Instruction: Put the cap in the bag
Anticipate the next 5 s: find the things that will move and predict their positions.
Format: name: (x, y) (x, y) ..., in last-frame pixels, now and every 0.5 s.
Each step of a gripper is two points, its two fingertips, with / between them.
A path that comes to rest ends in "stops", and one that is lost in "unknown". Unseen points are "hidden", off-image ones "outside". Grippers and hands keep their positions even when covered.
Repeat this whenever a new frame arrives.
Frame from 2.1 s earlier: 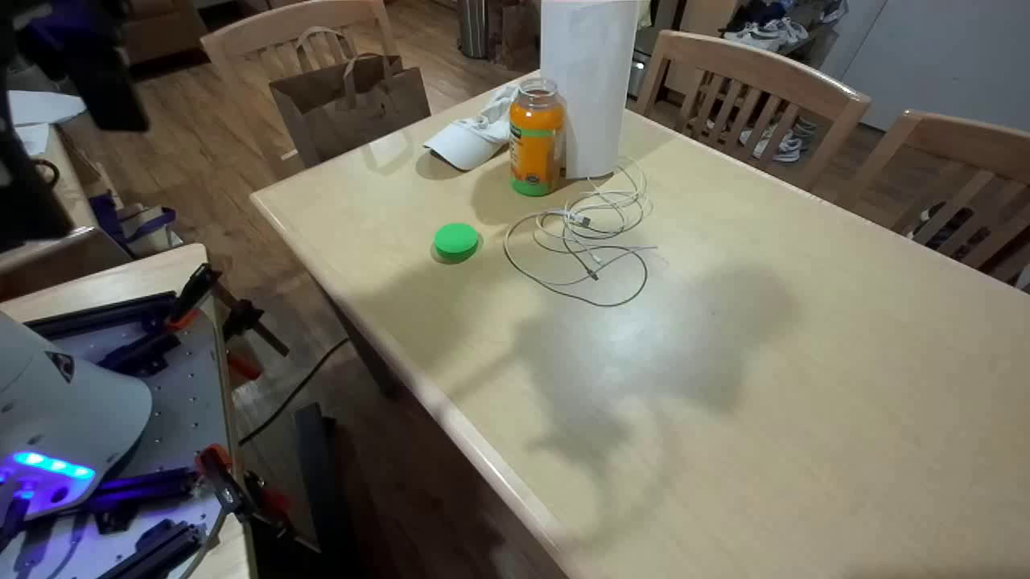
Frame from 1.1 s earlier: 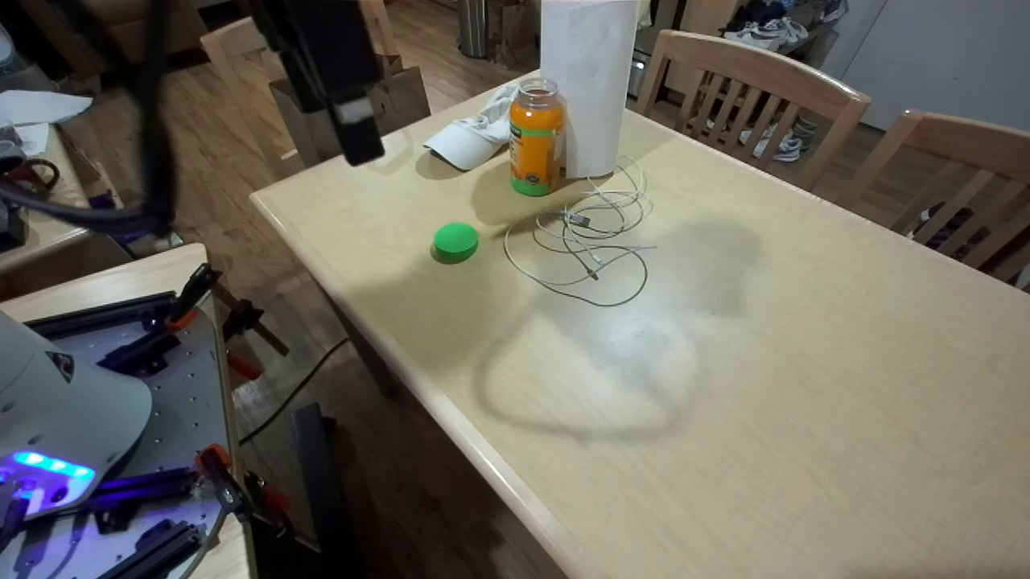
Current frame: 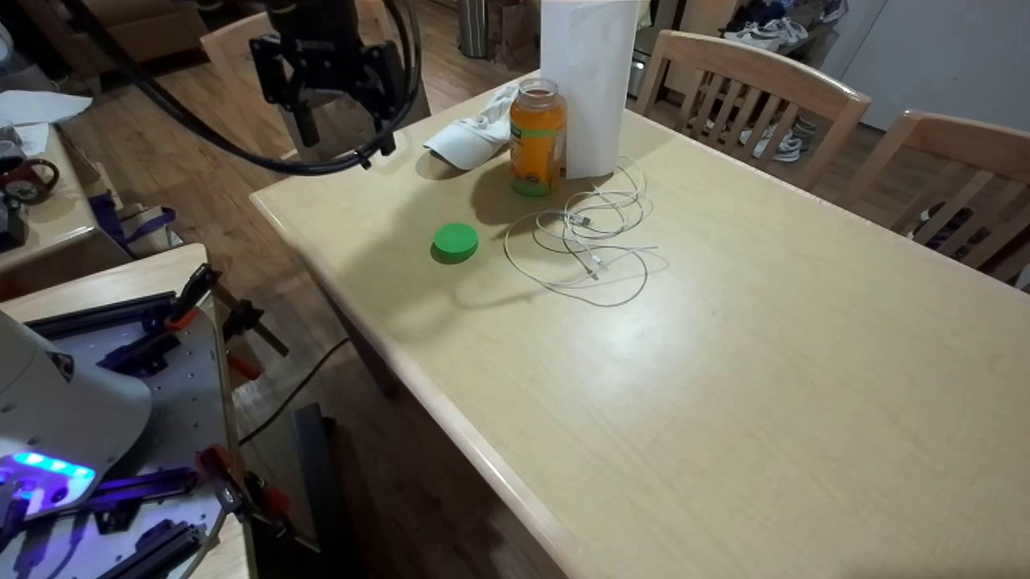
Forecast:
gripper: (387, 153)/(318, 146) (394, 145)/(325, 145) (399, 126)/(342, 145) (405, 104)/(355, 134) (398, 101)/(355, 135) (410, 68)/(376, 114) (424, 88)/(389, 128) (416, 112)/(381, 146) (431, 89)/(399, 128) (416, 122)/(384, 157) (417, 132)/(393, 172)

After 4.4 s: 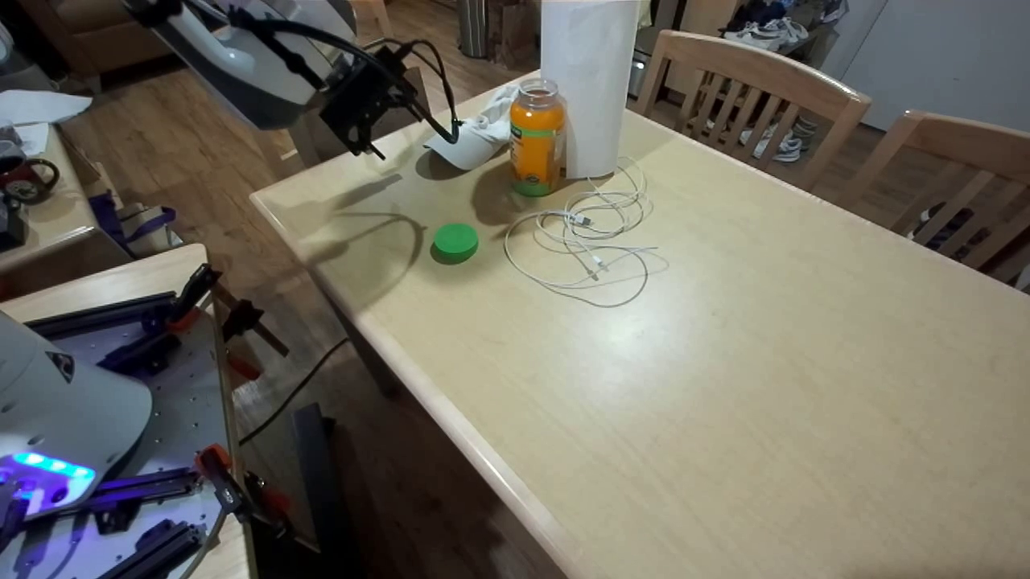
white baseball cap: (478, 129) (478, 129) (478, 129) (478, 129) (480, 129) (488, 126) (486, 107) (466, 65) (455, 40) (448, 18) (419, 9)
gripper: (417, 120)/(384, 154) (416, 131)/(391, 169) (422, 132)/(405, 174) (440, 119)/(428, 163) (446, 128)/(438, 156) (448, 123)/(445, 134) (442, 86)/(441, 91) outside/(410, 4) outside outside outside

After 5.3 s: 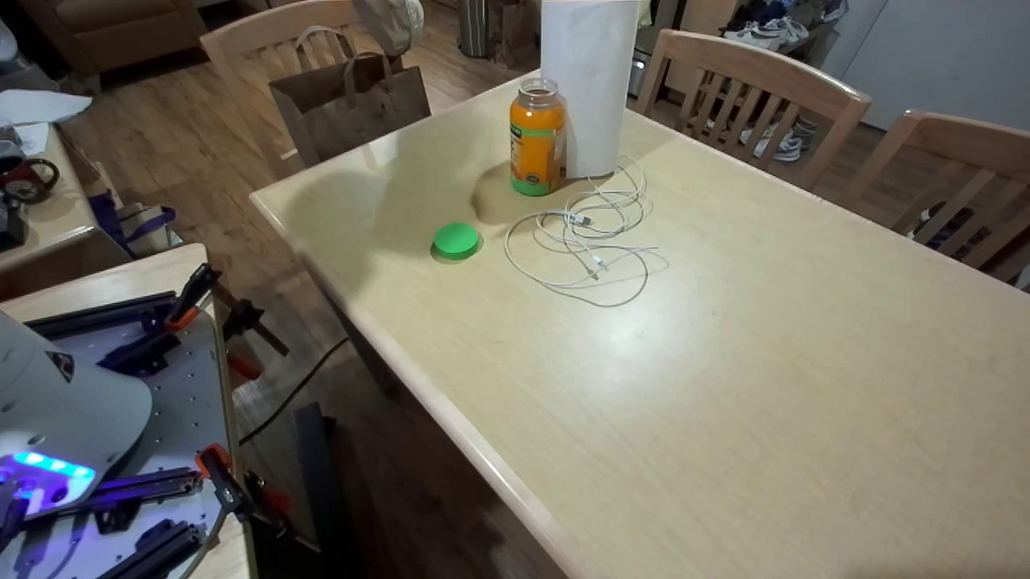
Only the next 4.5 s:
white baseball cap: (388, 16) (359, 21) (341, 20) (315, 45) (309, 63) (304, 80) hidden hidden hidden hidden
gripper: outside outside outside outside (302, 1)/(300, 4) (300, 45)/(299, 48) (285, 64)/(283, 74) (306, 54)/(299, 81) (336, 22)/(321, 53) outside/(338, 30)

